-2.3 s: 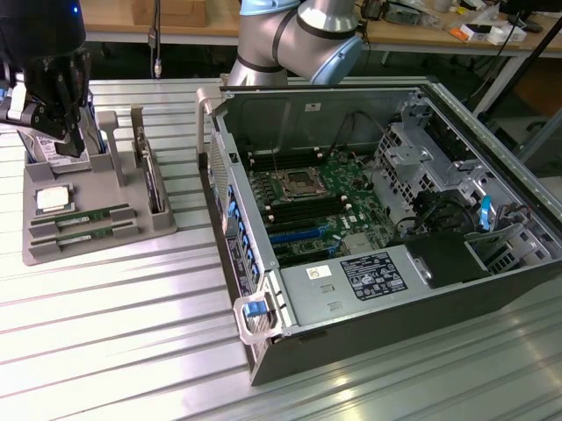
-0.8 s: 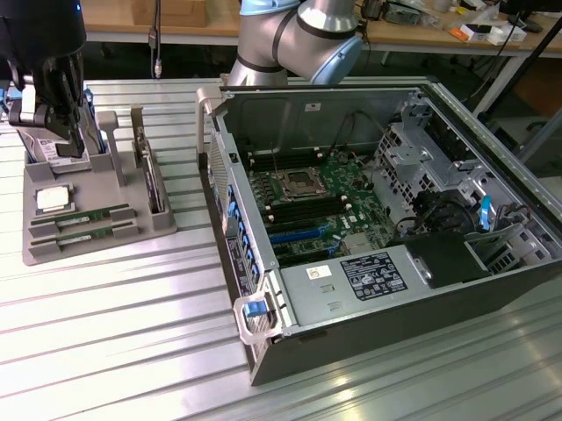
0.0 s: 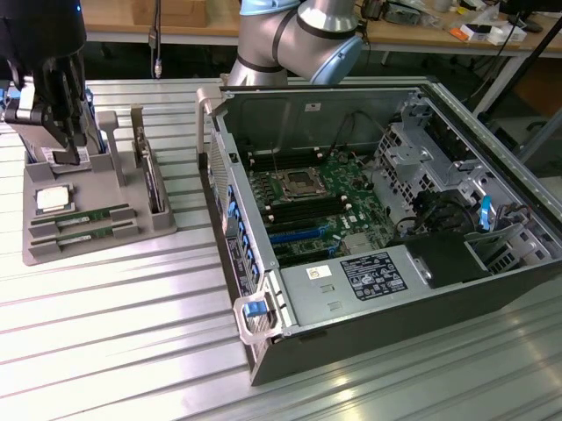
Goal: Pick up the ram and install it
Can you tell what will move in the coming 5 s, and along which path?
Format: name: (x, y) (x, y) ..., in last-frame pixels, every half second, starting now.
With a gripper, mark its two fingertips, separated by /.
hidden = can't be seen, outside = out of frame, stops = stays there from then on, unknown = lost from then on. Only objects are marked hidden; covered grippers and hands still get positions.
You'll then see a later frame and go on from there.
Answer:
gripper: (77, 145)/(71, 161) (78, 148)/(72, 165) (79, 151)/(73, 167) (80, 154)/(74, 170) (80, 155)/(75, 172) (81, 157)/(76, 174) (82, 159)/(76, 176) (82, 161)/(77, 177) (83, 164)/(78, 180) (84, 166)/(79, 182) (85, 169)/(80, 185)

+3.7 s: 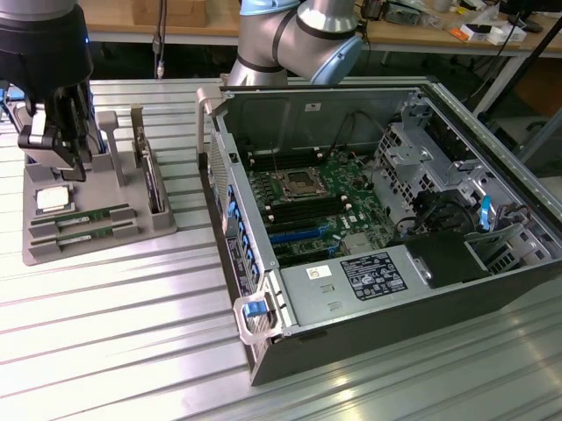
gripper: (82, 161)/(77, 178) (83, 165)/(79, 181) (84, 167)/(79, 183) (86, 170)/(81, 187) (87, 174)/(82, 190) (88, 176)/(83, 192) (88, 178)/(84, 194) (89, 180)/(85, 196) (91, 183)/(86, 199) stops

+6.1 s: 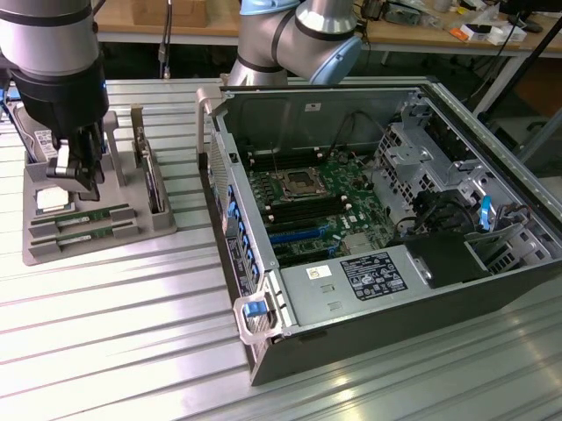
gripper: (96, 182)/(92, 198) (96, 183)/(92, 198) (96, 183)/(92, 198) (96, 183)/(92, 198) (94, 184)/(94, 199) (96, 186)/(95, 201) (96, 188)/(96, 203) (96, 189)/(97, 204) (97, 190)/(97, 205) stops

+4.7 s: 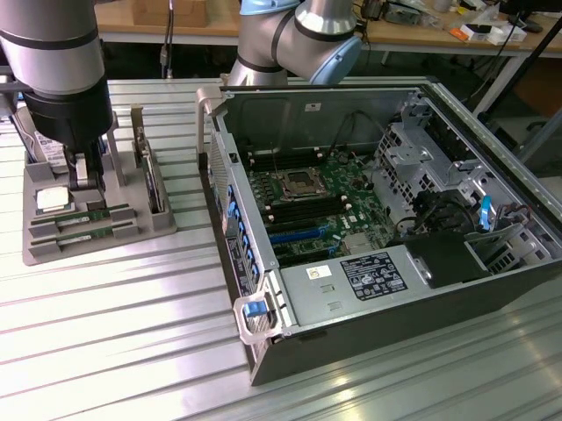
gripper: (97, 192)/(98, 207) (97, 194)/(99, 209) (95, 197)/(97, 212) (91, 200)/(93, 215) (91, 203)/(93, 217) (93, 207)/(95, 221) (94, 211)/(96, 225) (96, 215)/(98, 229) (98, 220)/(99, 234) (99, 224)/(101, 238) (100, 228)/(102, 242)

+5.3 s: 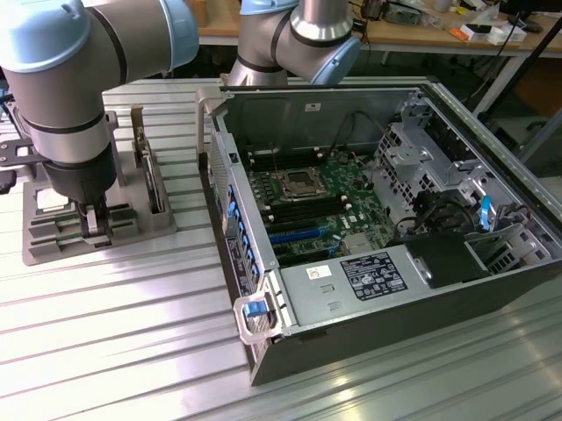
gripper: (101, 229)/(103, 243) (101, 233)/(103, 247) (100, 233)/(101, 247) (98, 230)/(99, 244) (93, 229)/(94, 243) (88, 228)/(89, 242) (85, 226)/(86, 241) (84, 226)/(86, 240) (85, 230)/(85, 236) stops

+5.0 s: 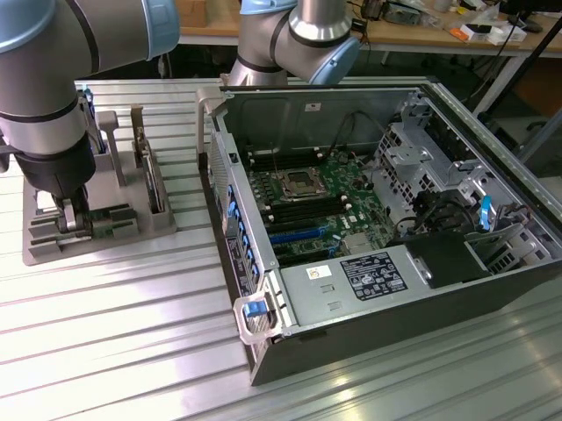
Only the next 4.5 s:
green RAM stick: (83, 236) (81, 230) (79, 226) (77, 221) (75, 217) (73, 213) (71, 209) (68, 204) (65, 197) (63, 193)
gripper: (85, 232)/(85, 233) (83, 228)/(83, 229) (80, 221)/(80, 222) (79, 217)/(79, 218) (76, 211)/(76, 212) (75, 207)/(75, 208) (73, 203)/(73, 204) (71, 198)/(71, 199) (69, 192)/(69, 193) (67, 185)/(67, 187)

